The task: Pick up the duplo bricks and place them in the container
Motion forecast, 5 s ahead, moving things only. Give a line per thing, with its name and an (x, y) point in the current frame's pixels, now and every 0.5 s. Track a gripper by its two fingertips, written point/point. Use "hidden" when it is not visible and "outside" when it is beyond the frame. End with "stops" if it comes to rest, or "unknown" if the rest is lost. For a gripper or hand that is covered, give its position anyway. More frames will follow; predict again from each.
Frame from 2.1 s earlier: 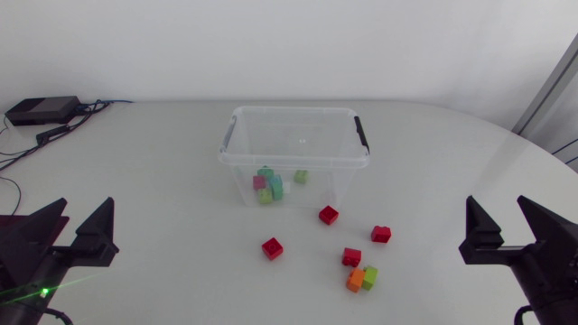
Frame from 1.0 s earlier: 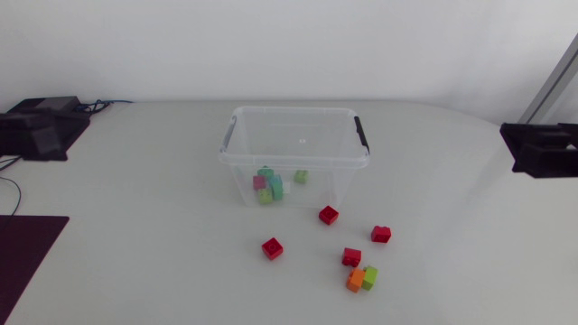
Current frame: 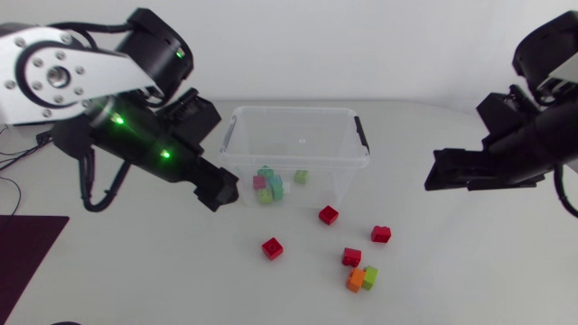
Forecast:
red duplo brick: (272, 248) hidden hidden hidden (273, 200) (263, 135) (272, 161) (283, 169) (287, 172) stops
red duplo brick: (381, 234) (381, 234) (381, 234) (381, 234) (383, 233) (385, 218) (377, 170) (340, 149) (307, 192) (300, 196) (300, 196)
robot's left gripper: (205, 181)/(235, 204) (248, 227)/(271, 255) (262, 236)/(278, 255) (271, 248)/(279, 259) (268, 198)/(278, 210) (261, 119)/(273, 126) (230, 112)/(261, 125) (242, 191)/(265, 225) (246, 226)/(261, 268) (257, 244)/(269, 284) (279, 247)/(290, 287)
robot's right gripper: (421, 192)/(466, 193) (391, 230)/(432, 229) (373, 234)/(412, 234) (372, 240)/(403, 238) (373, 239)/(390, 237) (384, 230)/(398, 228) (377, 163)/(394, 160) (327, 127)/(343, 123) (322, 123)/(365, 109) (363, 274)/(387, 238) (365, 296)/(382, 262)

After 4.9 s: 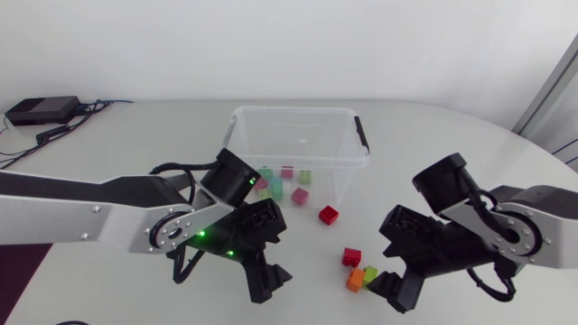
red duplo brick: (351, 257) (351, 257) (351, 257) (344, 246) (327, 217) (309, 189) (286, 157) (268, 136) (276, 164) (277, 170) (277, 170)
joined orange and green duplo bricks: (362, 279) (369, 277) (393, 266) (412, 237) (413, 195) (414, 152) (365, 144) (318, 152) (325, 186) (327, 192) (327, 192)
robot's left gripper: (278, 245)/(289, 285) (293, 235)/(302, 275) (328, 240)/(332, 281) (345, 250)/(348, 287) (356, 261)/(357, 275) (322, 218)/(324, 229) (281, 89)/(289, 97) (263, 91)/(287, 107) (202, 83)/(242, 102) (173, 148)/(212, 174) (127, 163)/(173, 184)
robot's right gripper: (367, 294)/(385, 259) (367, 291)/(374, 275) (396, 288)/(401, 274) (434, 239)/(443, 228) (485, 199)/(497, 194) (426, 166)/(438, 160) (354, 134)/(366, 129) (315, 139)/(342, 126) (349, 190)/(384, 168) (331, 227)/(359, 207) (322, 229)/(348, 213)

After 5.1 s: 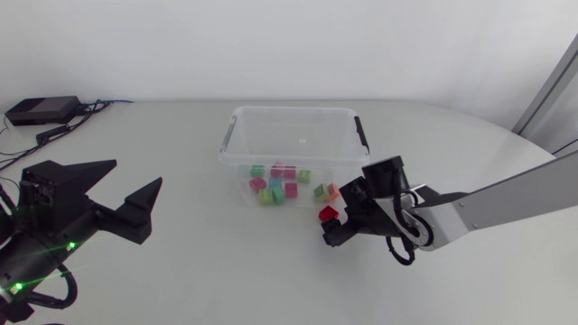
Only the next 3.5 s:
red duplo brick: (329, 215) (346, 204) (364, 192) (345, 157) (327, 122) (322, 174) stops
robot's left gripper: (120, 165)/(167, 185) (100, 173)/(151, 191) (83, 179)/(137, 195) (61, 186)/(119, 199) (50, 193)/(108, 201) (55, 200)/(109, 202) (55, 201)/(109, 202) (61, 201)/(114, 203)
robot's right gripper: (321, 229)/(346, 214) (322, 225)/(331, 219) (356, 205)/(367, 196) (357, 144)/(371, 137) (321, 132)/(333, 127) (323, 113)/(362, 99) (434, 112)/(493, 97) (462, 164)/(522, 155)

